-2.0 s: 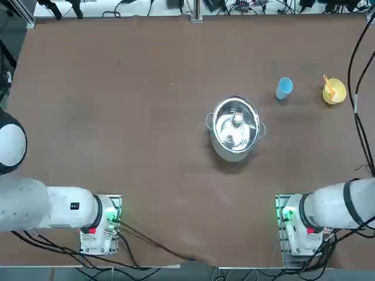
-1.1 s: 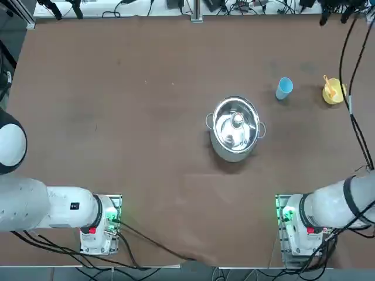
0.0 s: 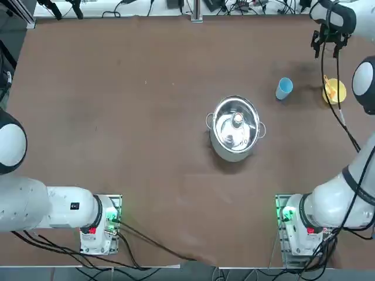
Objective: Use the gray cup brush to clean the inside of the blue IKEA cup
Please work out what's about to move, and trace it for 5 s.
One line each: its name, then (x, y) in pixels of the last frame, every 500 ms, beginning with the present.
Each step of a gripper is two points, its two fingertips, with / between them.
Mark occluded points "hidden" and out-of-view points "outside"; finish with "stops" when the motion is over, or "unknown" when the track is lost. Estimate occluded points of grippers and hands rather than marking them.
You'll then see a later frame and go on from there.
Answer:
orange-handled cup brush: (330, 88) (330, 88) (330, 88) (330, 88) (330, 88) (330, 88) (331, 86) (336, 79) (340, 63) (330, 53) (312, 53)
right gripper: (316, 57)/(335, 57) (318, 68)/(335, 69) (319, 78)/(333, 78) (319, 81)/(331, 81) (320, 81)/(330, 81) (322, 82)/(329, 82) (326, 80)/(330, 80) (332, 70)/(336, 70) (339, 53)/(344, 53) (332, 42)/(336, 42) (315, 40)/(320, 41)

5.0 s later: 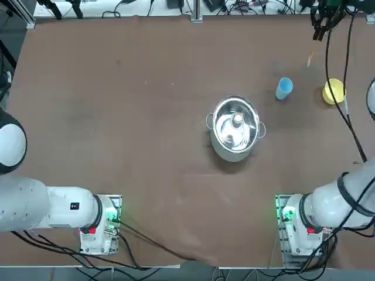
orange-handled cup brush: (312, 53) (302, 62) (292, 68) (291, 75) (290, 81) (290, 84) (287, 83) (285, 86) (288, 87) (291, 84) (291, 82)
right gripper: (315, 40)/(320, 41) (304, 52)/(309, 53) (295, 59)/(299, 60) (294, 65)/(298, 66) (293, 71)/(297, 72) (293, 75)/(297, 76) (289, 74)/(293, 75) (286, 77)/(290, 78) (289, 78)/(293, 80) (294, 75)/(298, 77) (292, 72)/(296, 73)

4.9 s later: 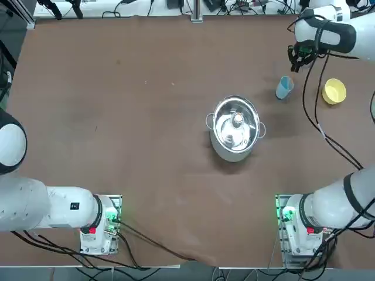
orange-handled cup brush: (291, 81) (291, 83) (291, 85) (291, 87) (289, 84) (288, 83) (289, 85) (289, 87) (291, 83) (299, 74) (312, 67)
right gripper: (292, 71)/(296, 73) (292, 74)/(296, 75) (292, 76)/(296, 77) (292, 78)/(296, 79) (289, 74)/(293, 75) (288, 73)/(292, 74) (289, 75)/(293, 76) (290, 77)/(294, 78) (292, 73)/(296, 73) (299, 63)/(304, 64) (313, 56)/(317, 57)

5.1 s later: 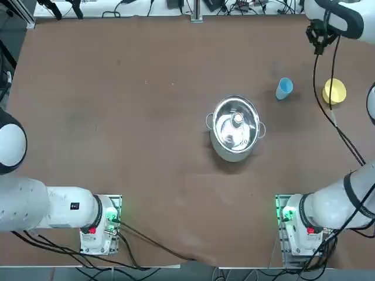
orange-handled cup brush: (316, 66) (332, 73) (335, 84) (336, 88) (335, 90) (332, 90) stops
right gripper: (316, 54)/(321, 55) (331, 63)/(336, 63) (335, 73)/(340, 73) (337, 79)/(341, 79) (337, 84)/(341, 84) (332, 86)/(342, 85) (323, 82)/(339, 80) (314, 70)/(331, 68) (308, 57)/(327, 55) (314, 37)/(334, 36) (320, 17)/(342, 18)

